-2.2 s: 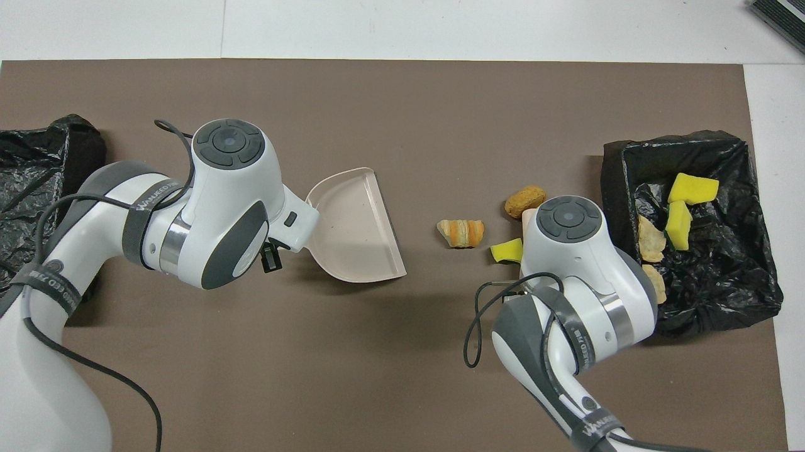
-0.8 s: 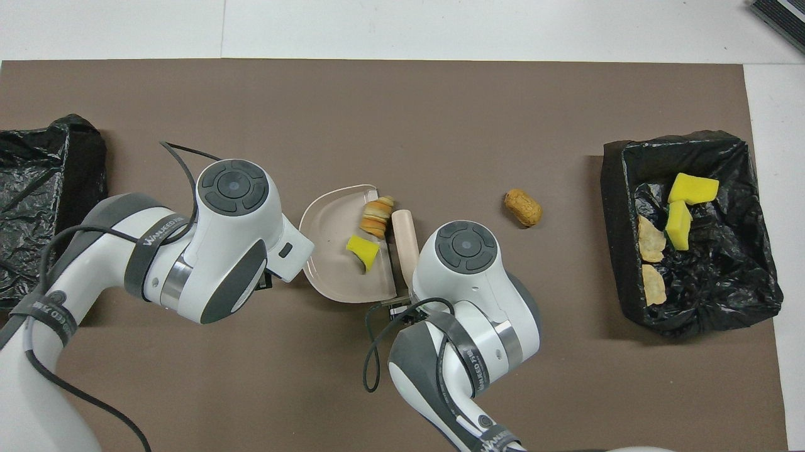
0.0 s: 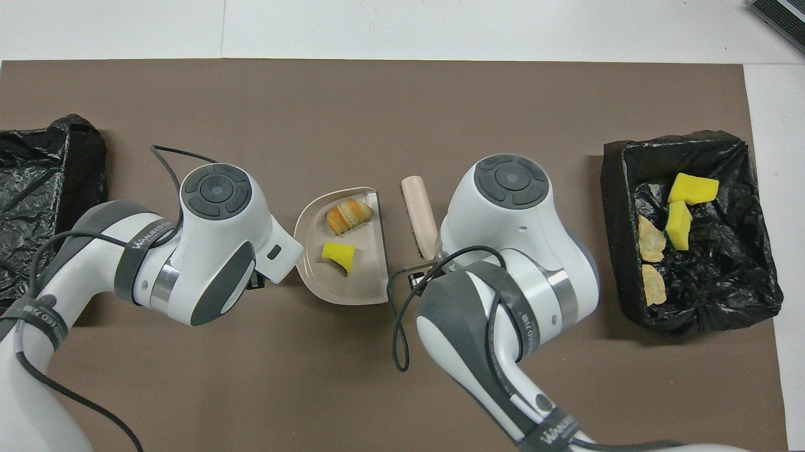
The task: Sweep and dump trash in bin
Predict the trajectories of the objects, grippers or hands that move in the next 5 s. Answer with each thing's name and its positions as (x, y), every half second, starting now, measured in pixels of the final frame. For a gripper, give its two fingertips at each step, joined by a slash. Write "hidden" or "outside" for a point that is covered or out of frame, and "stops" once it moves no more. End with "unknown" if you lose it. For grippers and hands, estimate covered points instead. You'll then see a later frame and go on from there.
beige dustpan: (328, 249) (327, 246) (327, 246) (327, 246) (324, 247) (322, 245) (315, 240) (286, 212) (239, 179) (193, 168) (138, 165)
beige hand brush: (431, 250) (552, 228) (548, 242) (469, 264) (398, 289) (361, 298) (379, 284) (412, 284) (393, 313) (360, 354) (350, 375)
striped croissant: (348, 216) (345, 212) (345, 212) (343, 213) (341, 214) (342, 212) (334, 207) (302, 176) (253, 142) (208, 131) (155, 127)
yellow sponge piece: (338, 256) (335, 252) (335, 252) (335, 253) (331, 256) (317, 261) (311, 256) (280, 227) (232, 197) (187, 187) (135, 186)
brown nugget: hidden (522, 207) (515, 208) (439, 226) (368, 246) (335, 251) (335, 244) (303, 215) (256, 183) (211, 172) (159, 169)
robot's left gripper: (256, 264)/(254, 249) (254, 263)/(252, 248) (254, 264)/(252, 249) (255, 267)/(252, 252) (255, 272)/(252, 257) (258, 273)/(255, 259) (249, 268)/(246, 254) (216, 240)/(213, 224) (148, 205)/(147, 189) (93, 200)/(92, 183) (36, 203)/(35, 185)
robot's right gripper: (493, 270)/(478, 272) (574, 263)/(559, 264) (550, 281)/(536, 284) (474, 297)/(461, 300) (405, 332)/(391, 334) (369, 344)/(355, 346) (391, 333)/(375, 334) (433, 318)/(418, 319) (399, 365)/(383, 366) (355, 416)/(340, 417) (359, 417)/(344, 418)

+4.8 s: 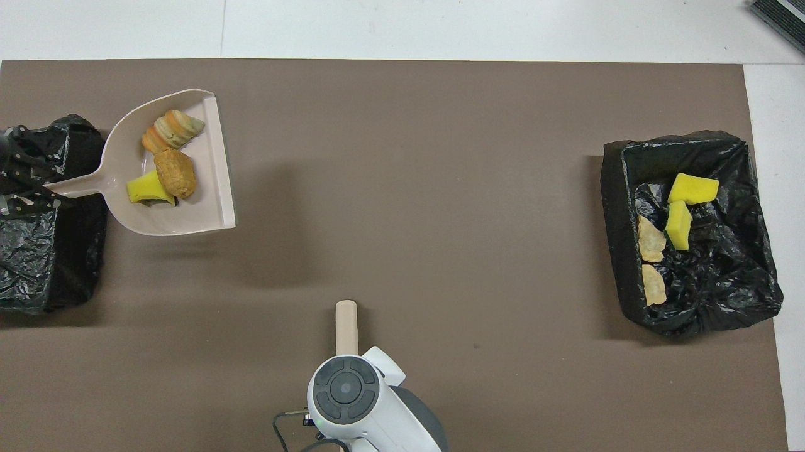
beige dustpan: (155, 168) (106, 158) (12, 185) (3, 200) hidden hidden hidden hidden hidden (31, 182) (140, 157)
beige hand brush: (348, 375) (353, 373) (364, 374) stops
striped croissant: (172, 131) (122, 120) (24, 141) hidden hidden hidden (8, 194) (8, 193) (8, 193) (8, 193) hidden
yellow sponge piece: (151, 188) (103, 181) (8, 206) hidden hidden hidden hidden hidden hidden hidden hidden
brown nugget: (175, 173) (127, 162) (25, 187) hidden hidden hidden (20, 230) stops
robot's left gripper: (63, 202)/(63, 185) outside outside outside outside outside outside outside outside outside (100, 223)/(83, 214)
robot's right gripper: (356, 420)/(342, 420) (366, 417)/(343, 418) (382, 376)/(330, 378) (443, 303)/(384, 302) (531, 244)/(473, 243) (601, 225)/(541, 222) (686, 214)/(617, 209) (758, 201)/(684, 195) (787, 208)/(715, 200) (782, 209)/(711, 202) (777, 209)/(706, 202)

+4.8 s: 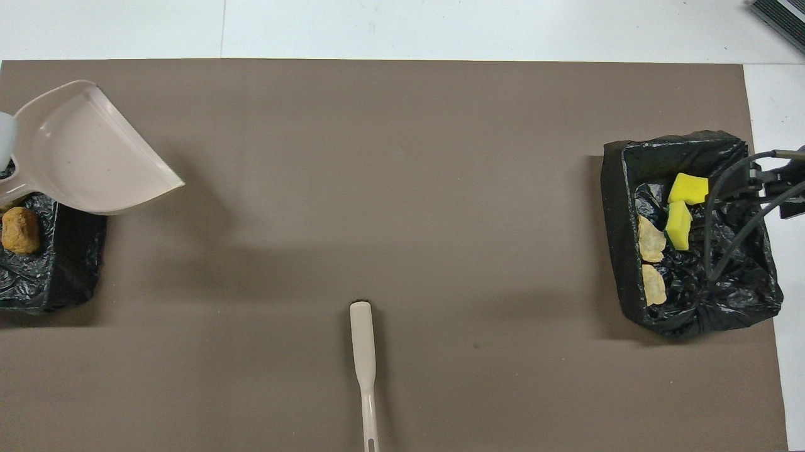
beige dustpan: (78, 158) (236, 159) (331, 174) (361, 194) (362, 201) stops
robot's left gripper: (44, 220)/(27, 207) (221, 221)/(204, 216) (348, 242)/(332, 240) (372, 258)/(347, 258) (331, 223)/(280, 228) (224, 208)/(168, 205) (140, 217)/(78, 210) (121, 230)/(58, 223) stops

